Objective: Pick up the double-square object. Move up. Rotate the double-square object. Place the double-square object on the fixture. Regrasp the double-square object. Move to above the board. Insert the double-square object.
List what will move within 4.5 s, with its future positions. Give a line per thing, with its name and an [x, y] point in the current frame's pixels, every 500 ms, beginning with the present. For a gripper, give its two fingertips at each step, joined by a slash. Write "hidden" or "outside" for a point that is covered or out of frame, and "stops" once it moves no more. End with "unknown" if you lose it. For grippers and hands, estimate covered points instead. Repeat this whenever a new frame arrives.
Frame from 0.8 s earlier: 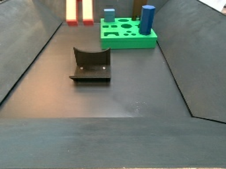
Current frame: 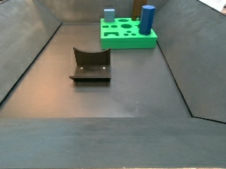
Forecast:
red double-square object: hidden hidden hidden hidden [115, 2] [114, 4] [112, 8] [111, 10] [110, 12] [109, 13]
gripper: outside outside outside outside outside outside outside outside [107, 1]/[115, 1] [104, 8]/[113, 8]

